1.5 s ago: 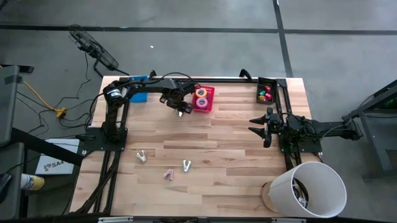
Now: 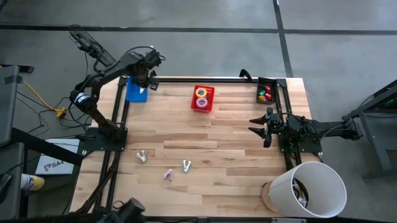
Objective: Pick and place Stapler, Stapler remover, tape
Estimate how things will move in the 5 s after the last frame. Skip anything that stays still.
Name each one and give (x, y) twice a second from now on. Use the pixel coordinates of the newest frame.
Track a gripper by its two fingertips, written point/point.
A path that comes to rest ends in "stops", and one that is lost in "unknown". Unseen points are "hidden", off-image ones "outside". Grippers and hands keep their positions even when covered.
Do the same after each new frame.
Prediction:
robot's left gripper: (139, 84)/(141, 85) (136, 84)/(138, 84) (134, 81)/(136, 82) (135, 86)/(137, 87) (135, 87)/(137, 87) (137, 88)/(141, 88) (134, 89)/(141, 90) (139, 96)/(145, 98) (151, 108)/(156, 110) (159, 127)/(165, 131) (171, 153)/(177, 155)

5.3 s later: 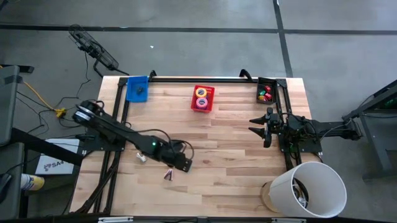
robot's left gripper: (181, 162)/(187, 165) (183, 165)/(191, 169) (181, 161)/(191, 166) (181, 157)/(191, 163) (181, 162)/(192, 167) (181, 163)/(192, 168) (185, 160)/(196, 165) (187, 162)/(193, 166) (186, 164)/(192, 167) (180, 161)/(183, 163) (164, 130)/(167, 132)

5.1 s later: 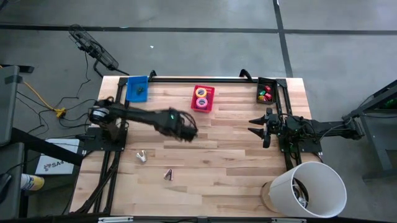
robot's left gripper: (163, 123)/(166, 125) (147, 92)/(150, 94) (139, 87)/(143, 88) (141, 87)/(144, 88) (141, 89)/(144, 90) (140, 90)/(147, 91) (137, 83)/(145, 84) (136, 90)/(144, 93) (141, 109)/(149, 111) (140, 133)/(149, 133) (139, 149)/(148, 148)

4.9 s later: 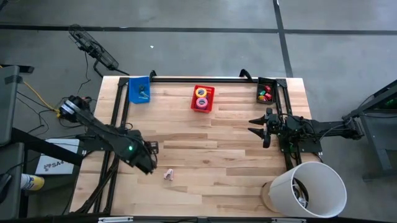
robot's left gripper: (138, 147)/(147, 146) (145, 155)/(154, 155) (153, 159)/(161, 159) (142, 159)/(151, 157) (138, 159)/(147, 156) (139, 159)/(148, 157) (138, 157)/(147, 155) (142, 156)/(145, 155) (142, 156)/(145, 155) (142, 147)/(146, 146) (148, 130)/(152, 130)

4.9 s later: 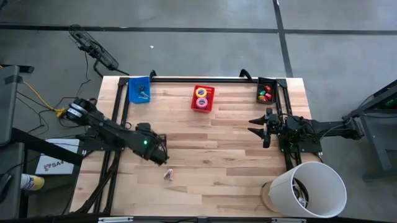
robot's left gripper: (148, 135)/(151, 135) (149, 114)/(152, 115) (146, 95)/(149, 96) (139, 86)/(142, 86) (140, 86)/(143, 86) (140, 90)/(144, 90) (138, 91)/(145, 92) (145, 91)/(152, 93) (147, 108)/(153, 110) (153, 129)/(160, 132) (160, 148)/(167, 149)

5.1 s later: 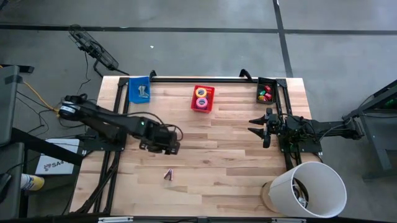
robot's left gripper: (163, 151)/(170, 152) (166, 163)/(173, 165) (167, 169)/(175, 171) (167, 171)/(174, 173) (167, 173)/(175, 174) (167, 173)/(174, 175) (166, 174)/(173, 176) (164, 175)/(170, 177) (165, 175)/(168, 176) (170, 162)/(173, 163) (168, 136)/(171, 137)

